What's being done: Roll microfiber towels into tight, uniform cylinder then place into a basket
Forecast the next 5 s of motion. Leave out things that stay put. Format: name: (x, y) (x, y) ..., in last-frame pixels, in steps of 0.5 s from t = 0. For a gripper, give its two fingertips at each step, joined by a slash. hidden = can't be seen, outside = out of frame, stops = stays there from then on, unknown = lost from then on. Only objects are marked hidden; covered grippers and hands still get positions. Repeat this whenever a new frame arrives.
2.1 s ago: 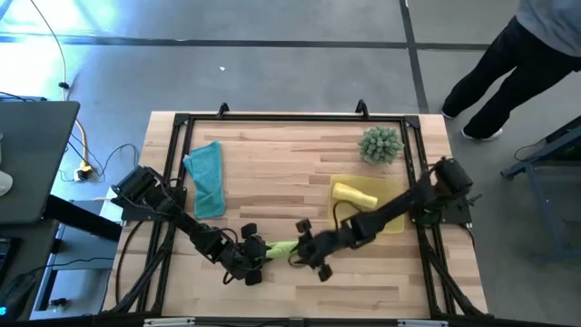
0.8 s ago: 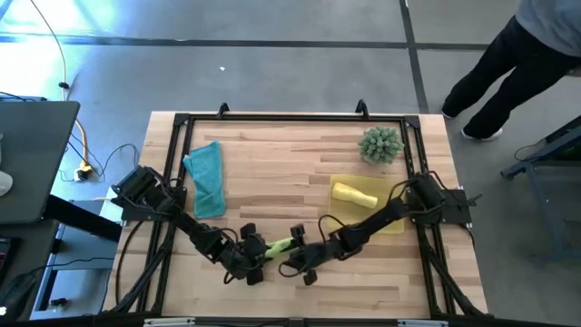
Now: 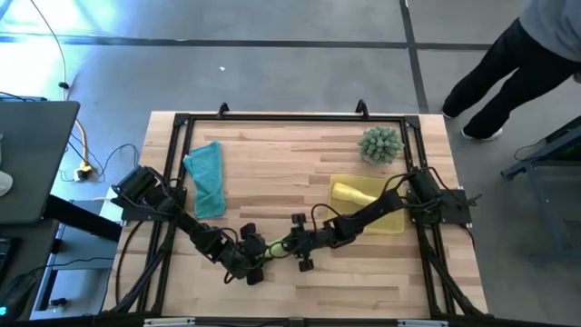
green rolled towel: (281, 246) (281, 247) (317, 225) (348, 212) (354, 220) stops
teal towel: (206, 179) (206, 179) (206, 179) (206, 179) (206, 179) (206, 179) (206, 179) (206, 179) (227, 193) (243, 198) (252, 201)
robot's left gripper: (269, 251)/(271, 259) (260, 249)/(261, 258) (257, 244)/(258, 253) (256, 240)/(258, 249) (258, 235)/(261, 244) (258, 225)/(261, 233) (221, 194)/(227, 200) (206, 194)/(213, 199) (236, 210)/(243, 214) (256, 214)/(262, 218) (286, 225)/(291, 231)
robot's right gripper: (284, 248)/(283, 240) (290, 245)/(290, 245) (313, 216)/(313, 216) (351, 211)/(351, 211) (356, 221)/(356, 221) (357, 227)/(358, 215) (346, 221)/(347, 206) stops

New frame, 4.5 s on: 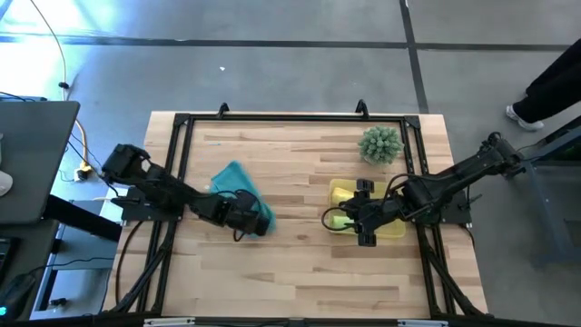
teal towel: (243, 198) (252, 201) (260, 205) (269, 208) (269, 208) (269, 208) (269, 208) (269, 209) (269, 209) (275, 217) (281, 222)
robot's left gripper: (256, 214)/(262, 218) (286, 225)/(291, 231) (283, 249)/(283, 258) (266, 244)/(265, 254) (244, 244)/(243, 253) (233, 252)/(235, 262) (234, 251)/(236, 261) (234, 251)/(236, 261) (242, 243)/(244, 253) (272, 224)/(273, 234) (280, 219)/(280, 229)
robot's right gripper: (345, 223)/(345, 208) (345, 223)/(345, 208) (344, 224)/(343, 208) (329, 222)/(330, 206) (302, 236)/(304, 222) (281, 250)/(282, 237) (282, 255)/(281, 243) (280, 249)/(280, 247) (285, 241)/(285, 241) (291, 227)/(291, 227) (295, 227)/(295, 227)

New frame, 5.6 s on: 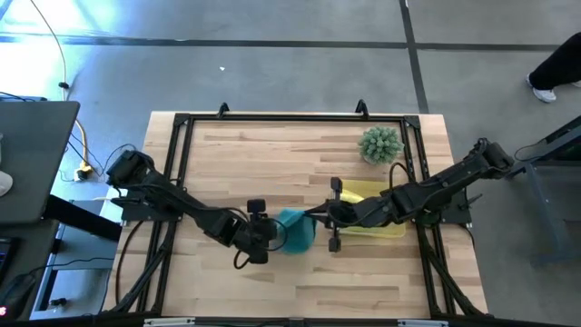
teal towel: (291, 230) (281, 217) (271, 205) (271, 184) (269, 168) (264, 165) (265, 176) (267, 187) (267, 176) (267, 150) (265, 137)
robot's left gripper: (275, 224)/(276, 233) (273, 226)/(274, 228) (250, 203)/(250, 203) (229, 162)/(229, 162) (229, 154)/(229, 154) (220, 125)/(220, 125) (227, 165)/(227, 165) (235, 215)/(235, 215) (232, 158)/(232, 158) (222, 124)/(222, 124) (216, 110)/(216, 110)
robot's right gripper: (304, 213)/(304, 213) (304, 212)/(304, 212) (304, 190)/(304, 190) (299, 166)/(299, 166) (307, 160)/(307, 160) (303, 140)/(303, 140) (298, 178)/(298, 178) (294, 220)/(294, 220) (296, 165)/(296, 165) (294, 133)/(294, 133) (298, 116)/(298, 116)

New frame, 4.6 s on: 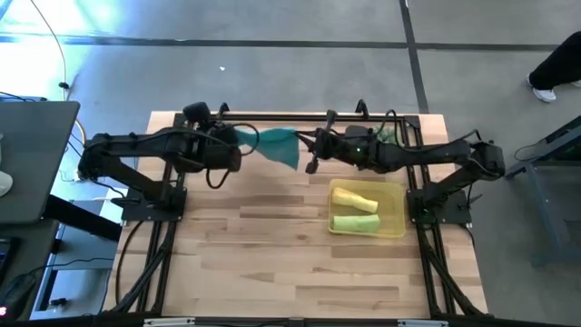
teal towel: (267, 145) (264, 134) (271, 166) (272, 204) (268, 218) (270, 217) (270, 215) (268, 212) stops
robot's left gripper: (221, 122)/(221, 122) (215, 108)/(215, 108) (229, 171)/(229, 171) (237, 233)/(237, 233) (233, 261)/(233, 261) (237, 217)/(237, 217) (242, 197)/(242, 197) (242, 194)/(242, 194) (245, 193)/(245, 193) (245, 192)/(245, 192) (232, 185)/(233, 193)
robot's right gripper: (294, 131)/(294, 131) (299, 112)/(299, 112) (299, 176)/(299, 176) (307, 231)/(307, 231) (305, 238)/(305, 238) (304, 221)/(304, 221) (306, 207)/(306, 207) (306, 202)/(306, 202) (306, 203)/(307, 198) (295, 210)/(297, 205) (294, 214)/(295, 208)

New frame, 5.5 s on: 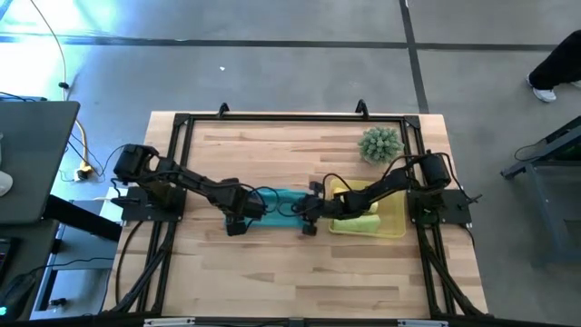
robot's left gripper: (234, 206)/(235, 214) (245, 233)/(247, 241) (248, 217)/(247, 226) (235, 221)/(236, 229) (245, 236)/(247, 245) (257, 242)/(257, 251) (257, 240)/(256, 249) (252, 238)/(252, 247) (253, 243)/(253, 252) (253, 239)/(251, 247) (261, 254)/(261, 262)
robot's right gripper: (296, 211)/(297, 206) (289, 193)/(290, 188) (294, 204)/(296, 200) (298, 196)/(300, 192) (286, 175)/(287, 171) (280, 221)/(281, 216) (277, 239)/(279, 235) (282, 244)/(283, 240) (282, 244)/(282, 239) (280, 257)/(280, 252) (286, 257)/(286, 252)

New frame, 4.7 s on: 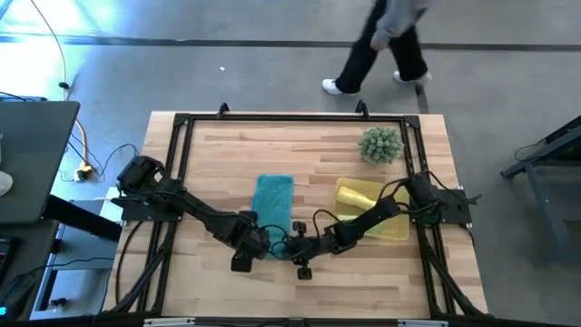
teal towel: (271, 217) (270, 220) (270, 220) (270, 220) (269, 221) (267, 228) (263, 232) (259, 233) (257, 233) (256, 235) (255, 238)
robot's left gripper: (253, 240)/(251, 249) (259, 253)/(258, 262) (259, 250)/(253, 257) (259, 251)/(253, 256) (260, 256)/(255, 261) (257, 261)/(256, 262) (255, 268)/(254, 269) (251, 265)/(251, 266) (250, 267)/(250, 267) (247, 271)/(247, 272) (247, 273)/(247, 276)
robot's right gripper: (282, 258)/(281, 253) (293, 258)/(291, 253) (296, 255)/(292, 248) (298, 256)/(291, 249) (296, 256)/(290, 249) (294, 257)/(294, 256) (287, 262)/(287, 262) (284, 254)/(284, 254) (283, 251)/(283, 250) (289, 275)/(283, 267) (286, 278)/(280, 271)

